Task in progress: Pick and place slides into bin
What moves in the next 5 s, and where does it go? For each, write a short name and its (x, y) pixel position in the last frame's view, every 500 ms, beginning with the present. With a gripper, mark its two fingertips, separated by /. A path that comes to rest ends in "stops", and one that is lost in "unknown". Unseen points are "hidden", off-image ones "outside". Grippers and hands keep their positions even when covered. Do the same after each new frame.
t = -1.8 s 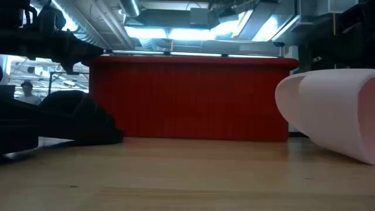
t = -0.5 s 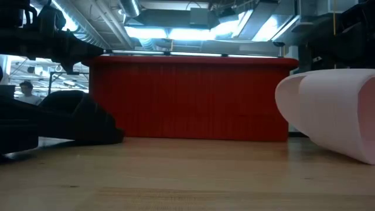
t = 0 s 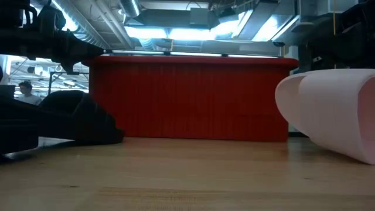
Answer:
robot's left gripper: (102, 52)/(102, 52) (102, 52)/(102, 52) (102, 52)/(102, 52) (83, 29)/(83, 29) (99, 37)/(99, 37) (110, 2)/(110, 2) outside outside outside outside outside
robot's right gripper: (308, 40)/(306, 42) (308, 38)/(306, 39) (303, 42)/(301, 44) (298, 46)/(298, 46) (308, 20)/(308, 20) outside outside outside outside outside outside

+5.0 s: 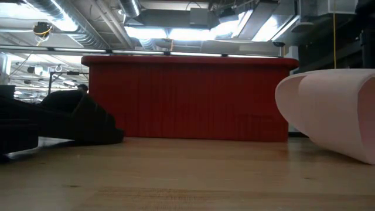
pink slide sandal: hidden hidden hidden hidden hidden hidden hidden hidden (313, 31) (266, 20) (242, 20)
pink slide sandal: (335, 111) (335, 111) (335, 111) (335, 111) (338, 114) (339, 115) (340, 115) (341, 115) (347, 124) (353, 137) (353, 137)
robot's right gripper: outside outside outside outside outside outside outside (374, 40)/(373, 40) (297, 5)/(296, 5) (254, 10)/(254, 9) (234, 1)/(234, 1)

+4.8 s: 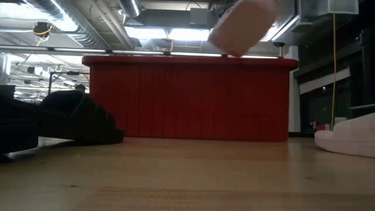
pink slide sandal: (244, 25) (240, 13) (241, 11) (247, 26) (247, 37) hidden hidden hidden hidden hidden hidden
robot's right gripper: (236, 14)/(237, 14) outside (241, 2)/(241, 2) (244, 14)/(244, 14) (239, 47)/(239, 47) (238, 69)/(238, 69) (238, 83)/(238, 83) (240, 93)/(240, 93) (241, 99)/(241, 98) (241, 107)/(241, 106) (240, 111)/(240, 111)

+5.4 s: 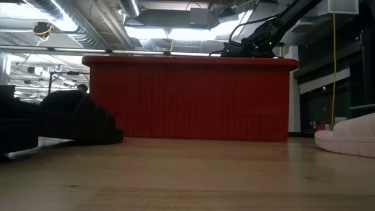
robot's right gripper: (240, 113)/(241, 112) (239, 113)/(240, 112) (238, 114)/(238, 113) (241, 117)/(241, 112) (237, 104)/(238, 100) (232, 69)/(234, 68) (230, 34)/(231, 34) outside (258, 0)/(258, 0) outside outside

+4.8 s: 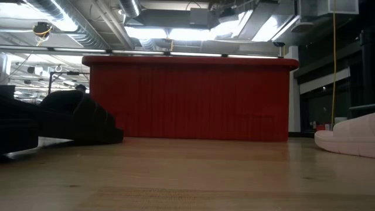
pink slide sandal: (353, 137) (353, 137) (353, 137) (353, 137) (353, 137) (352, 137) (352, 136) (351, 124) (350, 105) (312, 57) (261, 15)
robot's right gripper: outside outside outside outside outside outside/(373, 105) outside/(371, 110) outside (374, 102)/(372, 102) (306, 23)/(305, 23) outside

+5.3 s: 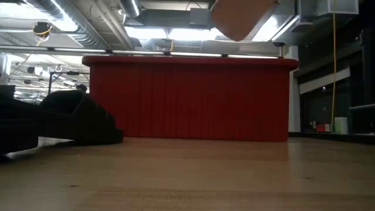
pink slide sandal: (241, 11) (234, 21) (226, 35) (220, 53) hidden hidden hidden hidden hidden hidden hidden
robot's left gripper: outside outside (134, 1)/(134, 1) (134, 9)/(134, 9) stops
robot's right gripper: outside (226, 7)/(226, 7) (224, 20)/(224, 20) (221, 34)/(222, 34) (212, 69)/(212, 69) (206, 86)/(206, 85) (205, 95)/(205, 95) (206, 100)/(206, 99) (210, 108)/(210, 108) (209, 109)/(209, 109) (211, 111)/(211, 111)

